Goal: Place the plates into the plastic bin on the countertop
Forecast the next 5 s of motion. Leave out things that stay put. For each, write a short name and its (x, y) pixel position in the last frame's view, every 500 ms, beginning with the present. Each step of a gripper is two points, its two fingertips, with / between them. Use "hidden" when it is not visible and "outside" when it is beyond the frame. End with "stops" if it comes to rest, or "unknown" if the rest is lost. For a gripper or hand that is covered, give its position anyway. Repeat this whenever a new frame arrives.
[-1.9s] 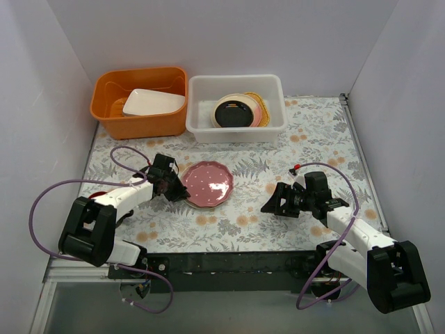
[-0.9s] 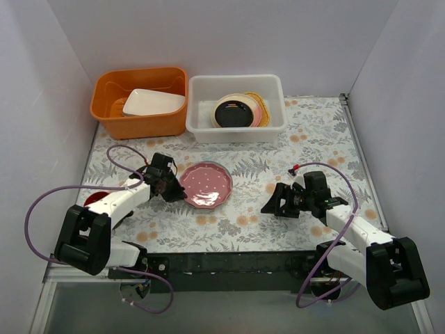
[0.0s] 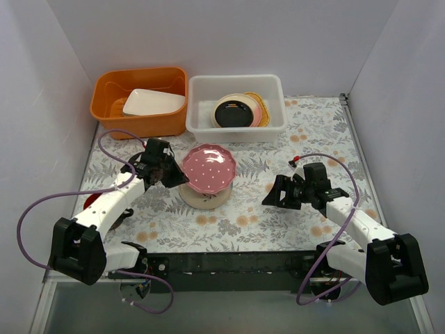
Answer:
pink polka-dot plate: (209, 168) (214, 159) (219, 143) (226, 128) (232, 116) (236, 109) stops
robot's left gripper: (187, 180)/(188, 179) (191, 169)/(192, 168) (197, 155)/(198, 154) (203, 138)/(204, 137) (209, 126)/(210, 126) (214, 118)/(215, 118) (215, 116)/(216, 115) (214, 112)/(215, 111) (214, 115)/(216, 114) (214, 115)/(215, 114) (211, 114)/(222, 107)

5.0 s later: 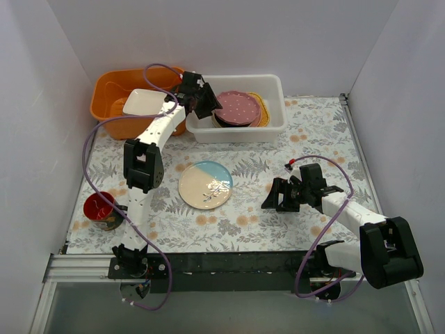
robot's left gripper: (212, 114)/(221, 108) (205, 108)/(224, 96) (194, 110)/(214, 99) (181, 145)/(201, 133) (176, 188)/(194, 174) (176, 193)/(194, 179) (180, 202)/(193, 191) (182, 199)/(195, 189) (180, 194)/(194, 183) (179, 186)/(193, 177) (184, 185)/(200, 178)
robot's right gripper: (262, 206)/(276, 209) (262, 205)/(276, 207) (263, 204)/(277, 206) (265, 208)/(278, 210) (264, 210)/(277, 213) (264, 211)/(277, 213) (262, 208)/(275, 211) (252, 192)/(264, 195) (240, 180)/(249, 184) (227, 176)/(234, 179) (229, 182)/(235, 185)

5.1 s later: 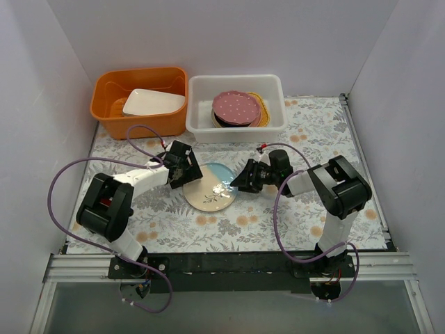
cream and blue plate: (210, 186) (218, 189) (219, 192) (224, 192) (227, 184) (235, 154) (242, 125) (243, 95) (240, 97) (231, 106) (234, 108)
robot's left gripper: (185, 184)/(201, 178) (195, 183)/(210, 175) (193, 187)/(212, 178) (186, 178)/(207, 167) (173, 175)/(193, 162) (170, 177)/(190, 163) (170, 185)/(190, 171) stops
robot's right gripper: (230, 184)/(235, 188) (229, 193)/(230, 194) (229, 194)/(230, 195) (234, 196)/(235, 196) (236, 188)/(238, 188) (243, 151)/(244, 152) (252, 130)/(253, 131) (251, 101)/(252, 102) (249, 101)/(249, 102) (240, 112)/(241, 113) (247, 111)/(253, 118)

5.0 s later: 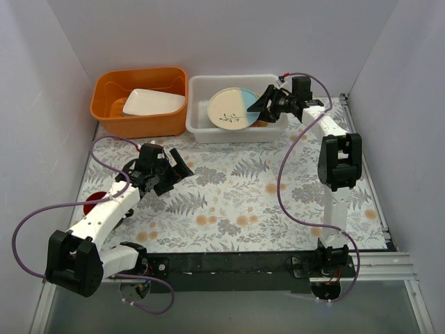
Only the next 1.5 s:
robot's right gripper: (248, 110)/(254, 117) (263, 103)/(273, 113) (273, 114)/(288, 121) (287, 166)/(307, 171)

